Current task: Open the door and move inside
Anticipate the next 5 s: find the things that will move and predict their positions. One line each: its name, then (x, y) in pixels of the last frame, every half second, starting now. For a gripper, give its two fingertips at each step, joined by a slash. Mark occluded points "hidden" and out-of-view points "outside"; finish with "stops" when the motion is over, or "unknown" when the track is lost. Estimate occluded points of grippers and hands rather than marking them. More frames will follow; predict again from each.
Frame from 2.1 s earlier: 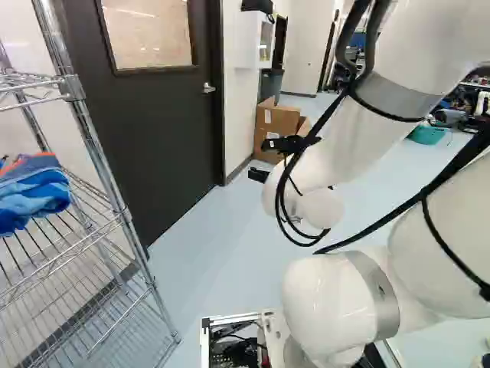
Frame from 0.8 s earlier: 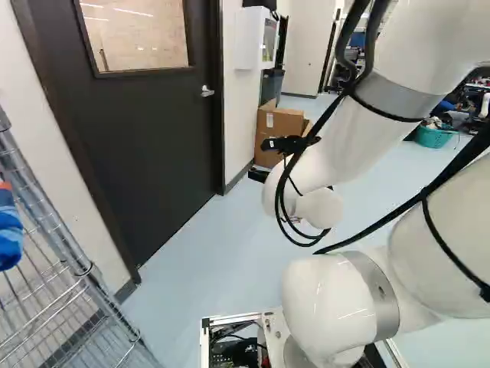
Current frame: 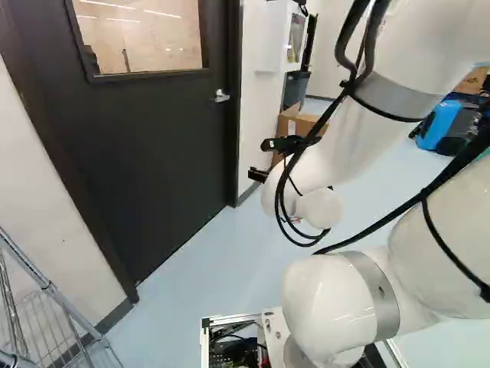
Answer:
dark door with window: (141, 114) (143, 118) (145, 121) (149, 125) stops
robot's right gripper: (254, 167)/(287, 165) (254, 167)/(287, 165) (254, 167)/(287, 165) (254, 167)/(287, 165) (253, 166)/(286, 164) (253, 160)/(285, 158) (253, 148)/(285, 147) (251, 137)/(283, 135) (248, 128)/(280, 123) (244, 121)/(274, 112) (240, 114)/(267, 101)

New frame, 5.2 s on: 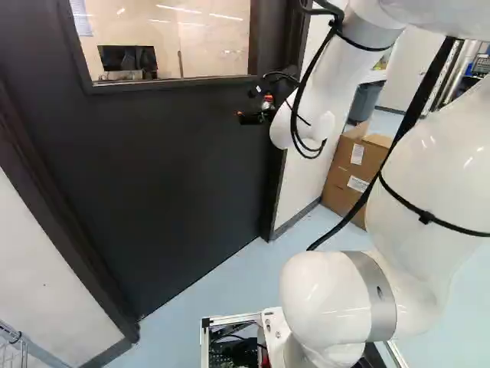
robot's right gripper: (238, 112)/(264, 98) (237, 116)/(263, 102) (237, 125)/(262, 111) (237, 133)/(261, 120) (237, 140)/(260, 128) (237, 148)/(260, 136) (237, 151)/(260, 139) (238, 147)/(262, 134) (238, 140)/(263, 126) (238, 131)/(263, 118) (238, 122)/(263, 108)

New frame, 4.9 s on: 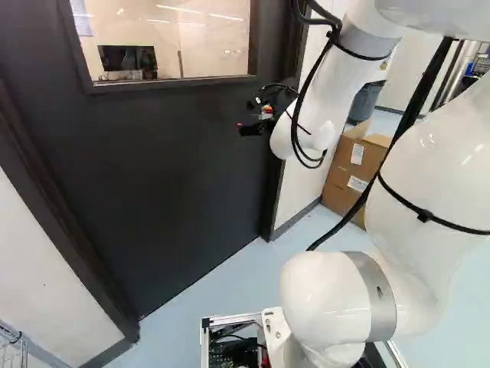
dark door with window: (150, 127) (150, 127) (150, 127) (150, 127) (150, 127) (146, 123) (145, 123) (144, 122) (141, 121) (139, 120) (136, 119)
robot's right gripper: (238, 124)/(263, 110) (237, 119)/(262, 106) (239, 121)/(263, 108) (238, 129)/(262, 116) (240, 135)/(263, 124) (243, 140)/(265, 129) (242, 139)/(264, 129) (240, 134)/(262, 125) (237, 131)/(258, 124) (232, 129)/(254, 124) (225, 127)/(247, 123)

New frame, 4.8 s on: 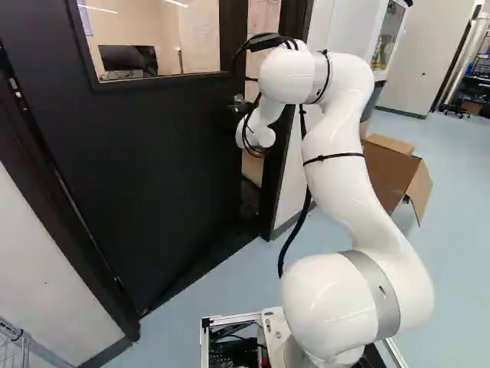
dark door with window: (137, 119) (134, 118) (131, 117) (128, 117) stops
robot's right gripper: (228, 128)/(250, 123) (220, 126)/(242, 122) (211, 126)/(232, 121) (202, 126)/(223, 120) (203, 127)/(224, 121) (204, 129)/(226, 123) (205, 132)/(228, 127) (208, 136)/(232, 131) (211, 140)/(236, 136) (213, 144)/(239, 140) (219, 149)/(247, 147)

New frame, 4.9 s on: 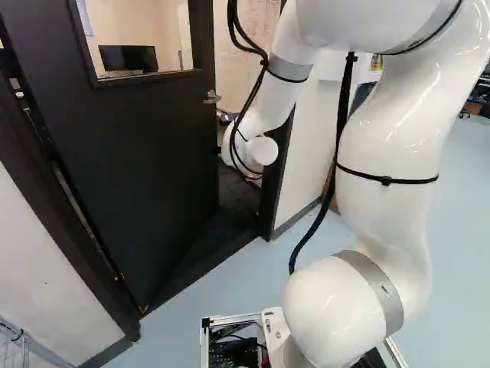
dark door with window: (126, 116) (126, 116) (126, 116) (126, 116) (131, 115) (154, 113) (185, 112) (186, 115) (183, 118) (179, 121) (175, 124)
robot's right gripper: (218, 148)/(245, 145) (224, 156)/(253, 155) (232, 158)/(262, 159) (235, 162)/(267, 162) stops

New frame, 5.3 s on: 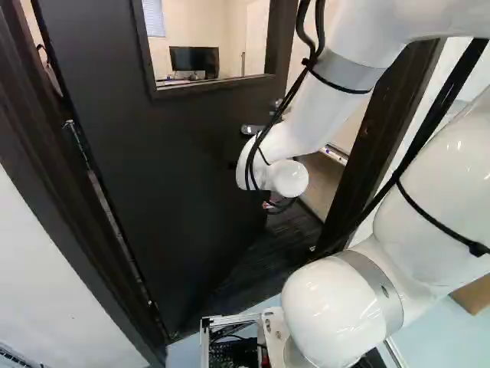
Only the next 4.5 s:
dark door with window: (173, 126) (173, 126) (173, 126) (171, 125) (166, 124) (162, 123) (159, 123) (154, 122) (150, 122) (145, 121)
robot's right gripper: (235, 162)/(267, 162) (233, 161)/(265, 162) (230, 159)/(261, 160) (224, 154)/(255, 154) (213, 149)/(244, 147) (203, 151)/(234, 147) (197, 149)/(228, 145) (191, 149)/(222, 145) (185, 152)/(216, 147) (178, 152)/(208, 146)

